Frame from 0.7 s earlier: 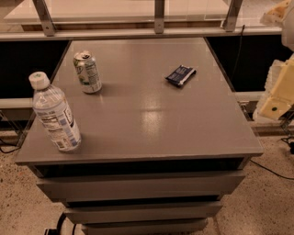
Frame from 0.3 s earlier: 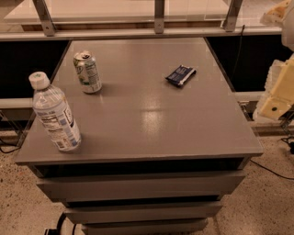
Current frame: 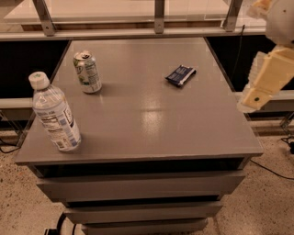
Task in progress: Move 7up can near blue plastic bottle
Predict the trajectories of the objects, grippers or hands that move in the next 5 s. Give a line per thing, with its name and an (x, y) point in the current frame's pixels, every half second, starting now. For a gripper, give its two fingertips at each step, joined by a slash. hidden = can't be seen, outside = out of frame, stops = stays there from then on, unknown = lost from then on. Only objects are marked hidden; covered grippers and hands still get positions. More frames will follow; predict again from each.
green and silver 7up can: (88, 73) (88, 73) (88, 73) (88, 73) (88, 73) (88, 73) (88, 73) (88, 73) (88, 73) (88, 70) (92, 66)
robot gripper: (242, 108)/(249, 12) (196, 87)/(209, 4) (159, 75)/(177, 5) (129, 72)/(150, 13) (104, 77)/(127, 25) (88, 81)/(113, 33) (88, 84)/(113, 35) (87, 86)/(112, 39) (82, 88)/(108, 47) (82, 82)/(99, 56) (86, 77)/(98, 60)

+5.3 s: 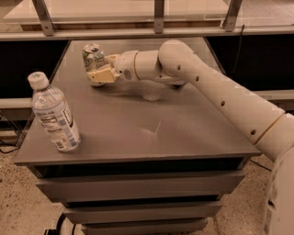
green and silver 7up can: (95, 65) (102, 69) (110, 74) (115, 78) (113, 81) (108, 89) (103, 96) (98, 103) (96, 107) (97, 109) (96, 112)
robot gripper: (90, 76)/(101, 60) (96, 81)/(109, 63) (105, 88)/(117, 67) (110, 94)/(122, 71) (107, 96)/(119, 73) (104, 105)/(115, 79) (100, 112)/(111, 84) (95, 120)/(106, 90) (94, 123)/(105, 94) (96, 129)/(105, 93) (104, 145)/(105, 87)

